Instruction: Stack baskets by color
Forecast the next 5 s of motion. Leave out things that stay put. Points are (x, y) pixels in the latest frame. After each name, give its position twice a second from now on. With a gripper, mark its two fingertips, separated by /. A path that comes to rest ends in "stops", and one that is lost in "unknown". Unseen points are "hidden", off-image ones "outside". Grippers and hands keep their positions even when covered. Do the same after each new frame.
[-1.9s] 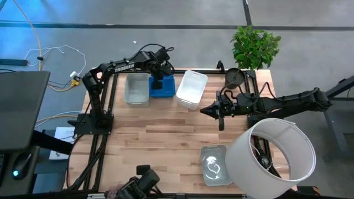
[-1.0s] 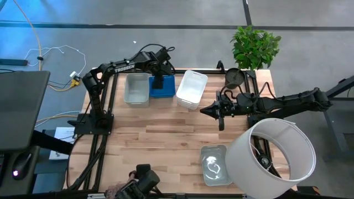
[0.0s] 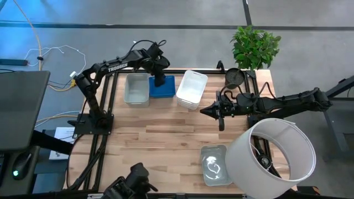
robot's left gripper: (165, 77)/(165, 77) (165, 76)/(165, 76) (164, 74)/(164, 74) (164, 70)/(164, 70) (166, 63)/(166, 63) (167, 75)/(167, 75) (160, 105)/(160, 105) (156, 109)/(156, 109) stops
robot's right gripper: (200, 112)/(200, 112) (200, 112)/(200, 112) (200, 112)/(200, 112) (200, 112)/(200, 112) (200, 111)/(200, 111) (200, 107)/(200, 107) (200, 109)/(200, 109) (200, 109)/(200, 109) (200, 108)/(200, 108) (199, 111)/(199, 108) (202, 139)/(201, 131)

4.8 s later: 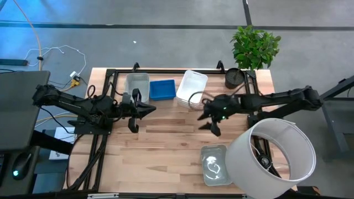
gray basket: (216, 165) (216, 165) (216, 165) (211, 161) (203, 151) (188, 127) (189, 123) stops
robot's left gripper: (156, 108)/(156, 108) (156, 108)/(156, 108) (156, 108)/(156, 108) (156, 109)/(156, 109) (155, 108)/(155, 108) (147, 101)/(147, 101) stops
robot's right gripper: (199, 128)/(198, 120) (204, 147)/(202, 140) (206, 150)/(204, 142) (206, 146)/(205, 144) (196, 134)/(196, 134) (200, 113)/(200, 113) (204, 117)/(204, 117) (204, 118)/(204, 118) (201, 117)/(205, 118) (200, 117)/(206, 117) (203, 108)/(208, 106)

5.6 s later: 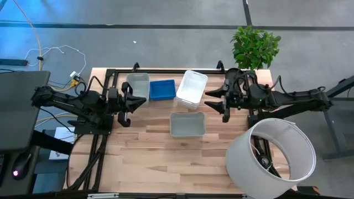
gray basket: (188, 124) (188, 124) (188, 124) (188, 124) (187, 131) (186, 138) (179, 123) (157, 89) (144, 72) (141, 74) (141, 79)
robot's left gripper: (146, 99)/(146, 99) (146, 99)/(146, 99) (165, 104)/(167, 110) (165, 120)/(171, 124) (167, 125)/(173, 128) (170, 127)/(171, 128) (168, 122)/(168, 122) (137, 82)/(137, 82) (122, 70)/(122, 70) stops

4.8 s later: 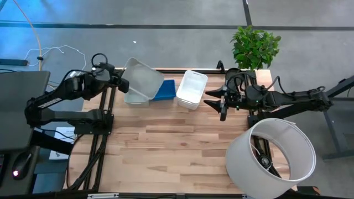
gray basket: (142, 79) (138, 79) (136, 82) (135, 85) (136, 88) (139, 91) (142, 87) (141, 90) (139, 92) (138, 96) (139, 96)
stack of gray baskets: (137, 90) (137, 90) (137, 90) (137, 90) (138, 93) (139, 98) (139, 99) stops
robot's left gripper: (123, 71)/(123, 71) (124, 63)/(124, 63) (135, 68)/(135, 68) (128, 68)/(128, 68) (132, 70)/(132, 70) (137, 72)/(137, 72) (136, 70)/(136, 70) (131, 73)/(131, 73) (129, 77)/(129, 77) (127, 80)/(127, 80) (128, 80)/(128, 80)

